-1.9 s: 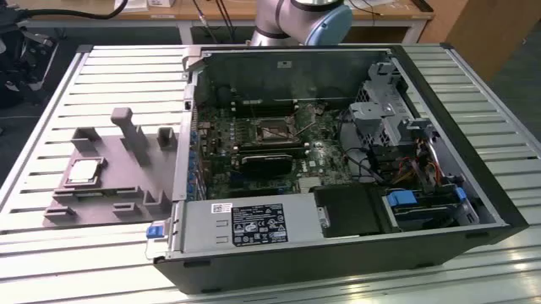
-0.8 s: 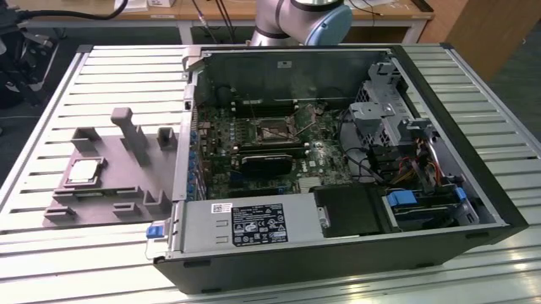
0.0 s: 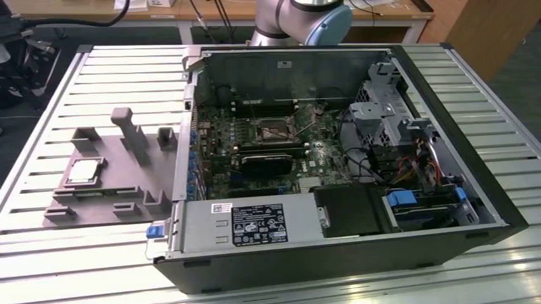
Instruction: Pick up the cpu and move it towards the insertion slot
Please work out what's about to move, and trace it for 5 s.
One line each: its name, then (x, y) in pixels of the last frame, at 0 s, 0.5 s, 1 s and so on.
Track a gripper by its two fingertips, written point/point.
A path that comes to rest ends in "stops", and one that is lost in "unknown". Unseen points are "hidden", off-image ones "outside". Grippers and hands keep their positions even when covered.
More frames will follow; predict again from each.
gripper: (47, 109)/(47, 109) (50, 113)/(50, 113) (53, 117)/(53, 117) (56, 121)/(56, 121) (58, 125)/(58, 125) (61, 129)/(61, 129) (63, 133)/(63, 133) (65, 136)/(64, 136) (66, 139)/(66, 139) (68, 143)/(68, 143) (69, 147)/(69, 147)

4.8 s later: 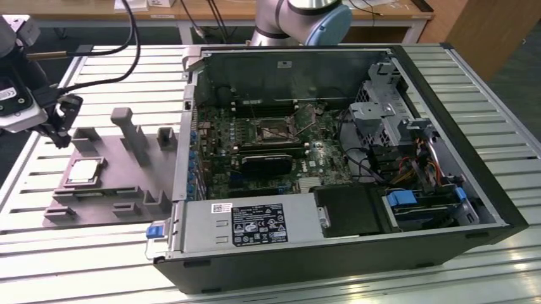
gripper: (69, 145)/(69, 145) (70, 149)/(70, 149) (72, 152)/(72, 152) (74, 156)/(73, 156) (76, 160)/(76, 160) (78, 164)/(78, 164) (80, 168)/(80, 168) (83, 171)/(83, 171) (86, 173)/(86, 173) stops

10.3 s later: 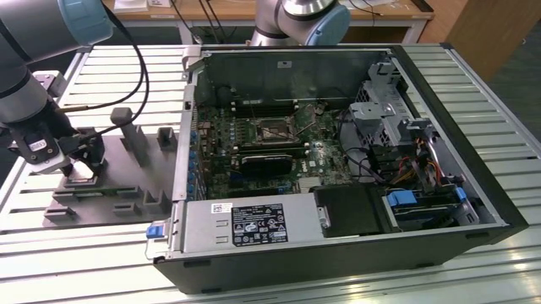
silver square CPU: (84, 171) (83, 170) (82, 170) (78, 165) (74, 161) (70, 156) (67, 152) (61, 146) (54, 138) (48, 130) (41, 122)
gripper: (101, 172)/(74, 173) (100, 172)/(75, 173) (99, 171)/(74, 172) (96, 168)/(71, 169) (94, 165)/(69, 166) (90, 160)/(65, 161) (86, 155)/(59, 156) (81, 148)/(54, 149) (76, 141)/(47, 142) (70, 134)/(41, 135) (64, 125)/(34, 126)

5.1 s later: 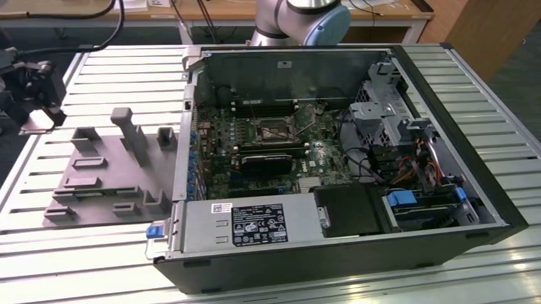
silver square CPU: (40, 121) (30, 112) (22, 102) (14, 92) (14, 91) (17, 89) (34, 89) (50, 88) (67, 87) (84, 87) (102, 86)
gripper: (63, 123)/(32, 125) (56, 114)/(24, 116) (49, 105)/(16, 106) (42, 96)/(8, 97) (41, 94)/(6, 95) (47, 93)/(12, 95) (62, 93)/(28, 94) (79, 93)/(45, 94) (96, 92)/(62, 93) (113, 92)/(80, 93) (131, 91)/(98, 93)

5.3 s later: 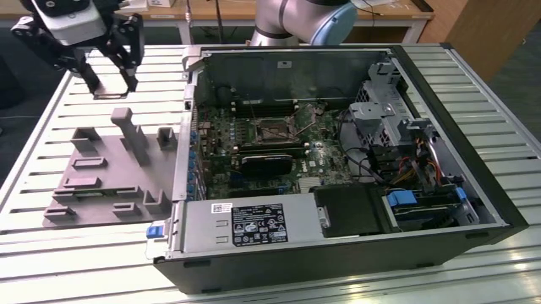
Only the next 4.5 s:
silver square CPU: (112, 86) (129, 85) (146, 85) (166, 84) (181, 83) (195, 83) (210, 83) (227, 82) (243, 81) (257, 81)
gripper: (141, 91)/(108, 92) (158, 91)/(125, 92) (174, 90)/(142, 91) (191, 90)/(159, 91) (207, 89)/(175, 91) (223, 89)/(191, 90) (238, 88)/(207, 90) (254, 88)/(223, 89) (269, 88)/(239, 89) (284, 87)/(254, 88)

